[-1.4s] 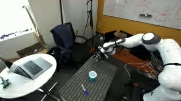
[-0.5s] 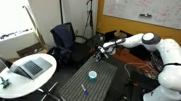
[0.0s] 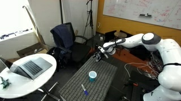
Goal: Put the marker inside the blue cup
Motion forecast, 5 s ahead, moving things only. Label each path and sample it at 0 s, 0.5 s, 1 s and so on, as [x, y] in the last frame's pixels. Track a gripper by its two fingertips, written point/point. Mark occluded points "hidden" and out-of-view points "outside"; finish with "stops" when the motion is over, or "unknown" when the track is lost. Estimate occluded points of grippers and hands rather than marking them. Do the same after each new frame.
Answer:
gripper: [93, 58]/[95, 62] [93, 58]/[95, 62] [93, 58]/[95, 62] [93, 58]/[95, 62] [92, 58]/[94, 63] [92, 60]/[94, 64] [91, 60]/[93, 65] [91, 60]/[92, 65] [89, 61]/[91, 67] [86, 67]/[89, 73] [84, 73]/[87, 79]

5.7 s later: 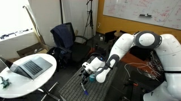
gripper: [79, 76]/[81, 83] [79, 78]/[79, 86] [78, 80]/[78, 88] [75, 81]/[73, 89] [76, 82]/[73, 89] [80, 85]/[75, 92] [83, 86]/[78, 93] [85, 84]/[80, 90] [86, 84]/[81, 90] [86, 85]/[82, 91] [87, 83]/[82, 88]

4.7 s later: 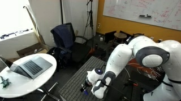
gripper: [87, 84]/[82, 90] [86, 83]/[81, 88] [86, 85]/[81, 90] [86, 86]/[81, 91] [86, 86]/[81, 91] [86, 87]/[81, 91] [85, 88]/[82, 90] [84, 88]/[82, 89] [83, 87]/[81, 88] [82, 84]/[81, 85] [83, 80]/[81, 81]

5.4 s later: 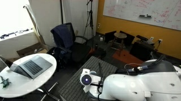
marker with blue cap: hidden [86, 76] [88, 73] [91, 71] [93, 70] [95, 70] [94, 70] [93, 70] [93, 72] hidden hidden
gripper: [84, 77]/[83, 78] [86, 74]/[85, 75] [88, 71]/[87, 72] [91, 69]/[90, 70] [94, 68]/[92, 69] [95, 68]/[93, 68] [94, 67]/[93, 68] [93, 68]/[92, 68] [92, 69]/[91, 70] [93, 71]/[91, 71] [94, 70]/[89, 72]

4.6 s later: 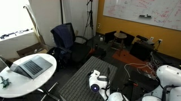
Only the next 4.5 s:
gripper: [93, 71]/[91, 72] [95, 70]/[89, 72] [95, 71]/[88, 73] [96, 71]/[89, 73] [97, 71]/[90, 73] [97, 69]/[90, 71] [95, 67]/[88, 70] [88, 68]/[81, 72] [88, 66]/[81, 70] [91, 68]/[86, 72]

